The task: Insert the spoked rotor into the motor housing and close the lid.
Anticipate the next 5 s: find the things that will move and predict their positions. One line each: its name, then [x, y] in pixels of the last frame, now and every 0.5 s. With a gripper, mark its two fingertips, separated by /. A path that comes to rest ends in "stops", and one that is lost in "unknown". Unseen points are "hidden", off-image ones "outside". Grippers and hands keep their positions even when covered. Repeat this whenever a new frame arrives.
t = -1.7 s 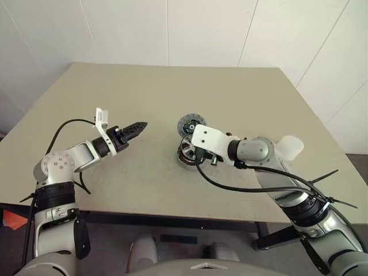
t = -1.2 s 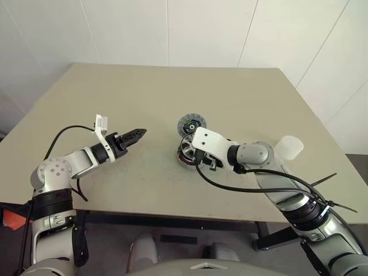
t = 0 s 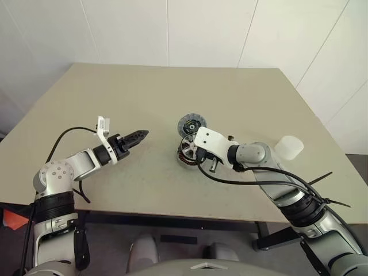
right gripper: [196, 152]/[200, 143] [195, 153]/[203, 137] [194, 155]/[203, 137] [193, 158]/[202, 140] [193, 160]/[201, 143] [191, 153]/[201, 136] [190, 145]/[200, 129] [190, 141]/[198, 129] [190, 144]/[199, 131] [189, 145]/[200, 129] [186, 154]/[196, 139]

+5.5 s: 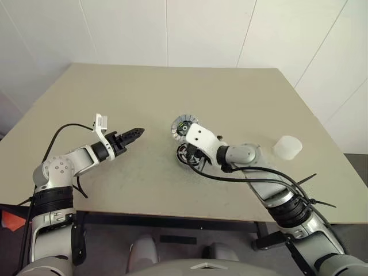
spoked metal rotor: [191, 153] [193, 153] [197, 152] [196, 152] [198, 152] [197, 152] [197, 151] [199, 150] [207, 143] [205, 147] [206, 150]
round motor housing: [191, 155] [193, 156] [197, 155] [196, 154] [198, 154] [197, 154] [197, 154] [199, 152] [207, 145] [205, 150] [206, 153]
round gray motor lid: [185, 128] [185, 129] [178, 135] [177, 135] [179, 135] [178, 135] [180, 134] [188, 129] [201, 118] [219, 127] [226, 131]
left gripper: [144, 129]/[143, 131] [144, 129]/[143, 131] [145, 130]/[144, 132] [146, 131]/[144, 133] [149, 129]/[148, 132] [151, 130]/[150, 133] [150, 132]/[149, 134] [150, 131]/[148, 133] [151, 134]/[150, 136] [152, 138]/[151, 141] [152, 138]/[151, 141]
right gripper: [186, 154]/[196, 140] [188, 153]/[194, 144] [193, 149]/[199, 140] [198, 152]/[204, 141] [215, 156]/[216, 135] [218, 164]/[211, 145] [215, 165]/[205, 146] [214, 165]/[203, 144] [215, 157]/[210, 135] [203, 140]/[204, 132] [204, 131]/[206, 129]

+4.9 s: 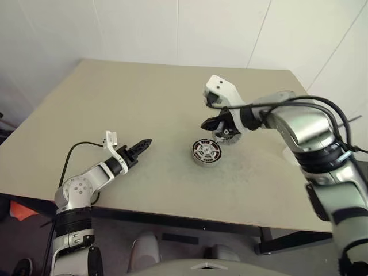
spoked metal rotor: [207, 150] [203, 149] [201, 148] [200, 148] [202, 148] [201, 146] [199, 131] [199, 137] [191, 147] [189, 151] [188, 151]
round motor housing: [207, 153] [203, 152] [201, 151] [200, 151] [202, 151] [201, 149] [198, 133] [197, 140] [191, 150] [189, 153] [188, 154]
round gray motor lid: [227, 132] [222, 130] [220, 129] [220, 130] [222, 131] [226, 133] [223, 147] [221, 163] [221, 157] stops
left gripper: [152, 139]/[151, 141] [155, 135]/[154, 137] [151, 139]/[150, 141] [148, 139]/[147, 142] [148, 137]/[147, 140] [149, 137]/[148, 139] [152, 137]/[151, 140] [152, 138]/[151, 140] [151, 138]/[150, 140] [151, 136]/[149, 138] [154, 130]/[153, 132]
right gripper: [201, 127]/[203, 125] [220, 147]/[219, 145] [214, 154]/[213, 152] [210, 157]/[206, 150] [216, 160]/[207, 145] [212, 160]/[203, 141] [198, 145]/[201, 127] [192, 148]/[200, 135] [191, 160]/[196, 145] [193, 145]/[200, 129] [224, 144]/[229, 130]

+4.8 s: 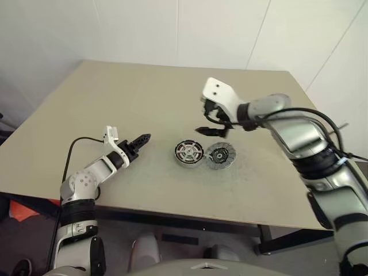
round gray motor lid: [220, 156] [216, 154] [204, 150] [188, 151] [186, 154] [186, 153] [185, 153] [186, 153] [187, 151] stops
left gripper: [151, 134]/[149, 136] [158, 128]/[156, 131] [158, 129]/[157, 132] [152, 129]/[151, 131] [152, 128]/[151, 130] stops
right gripper: [195, 130]/[204, 114] [231, 154]/[234, 139] [208, 154]/[211, 142] [188, 150]/[190, 145] [179, 145]/[183, 139] [173, 153]/[181, 138] [172, 160]/[181, 141] [174, 158]/[183, 140] [175, 154]/[185, 138] [177, 151]/[186, 137] [178, 153]/[187, 138]

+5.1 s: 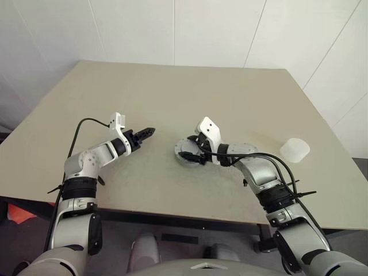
round motor housing: [189, 154] [189, 154] [190, 154] [191, 155] [191, 155] [192, 155] [196, 157] stops
round gray motor lid: [189, 151] [189, 152] [190, 152] [191, 152] [191, 152] [192, 153] [196, 154] stops
left gripper: [155, 128]/[154, 131] [159, 131]/[158, 133] [164, 131]/[162, 133] [184, 135]/[183, 137] [196, 143]/[195, 145] [196, 148]/[195, 150] [199, 149]/[198, 151] [201, 150]/[200, 151] [199, 149]/[198, 151] [197, 147]/[195, 149] [192, 145]/[190, 147]
right gripper: [178, 153]/[187, 138] [178, 153]/[187, 138] [179, 154]/[188, 139] [180, 155]/[188, 139] [181, 155]/[188, 139] [182, 156]/[190, 138] [188, 158]/[199, 139] [206, 162]/[219, 147] [221, 154]/[229, 149] [215, 145]/[219, 148] [206, 148]/[214, 155]

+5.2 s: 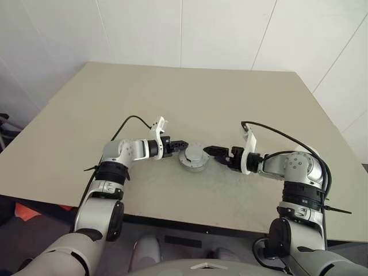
round motor housing: [194, 159] [193, 158] [192, 156] [191, 156] [194, 132] [183, 119] [178, 119] [176, 120] [175, 117] [177, 118] [163, 121]
round gray motor lid: [194, 155] [193, 154] [191, 152] [191, 151] [194, 129] [183, 115] [178, 115] [176, 116] [175, 113] [177, 114] [163, 117]
left gripper: [189, 143]/[187, 145] [188, 142]/[187, 144] [188, 141]/[186, 143] [186, 140]/[185, 142] [152, 113]/[150, 118] [157, 106]/[154, 119] [177, 111]/[172, 129] [177, 106]/[171, 125] [175, 107]/[172, 120] [175, 108]/[172, 121] [161, 109]/[159, 122]
right gripper: [203, 150]/[214, 158] [198, 149]/[208, 158] [193, 148]/[203, 158] [191, 147]/[201, 158] [197, 123]/[202, 136] [186, 110]/[191, 123] [179, 109]/[186, 124] [179, 110]/[185, 125] [178, 107]/[184, 122] [178, 108]/[185, 122] [177, 113]/[186, 126]

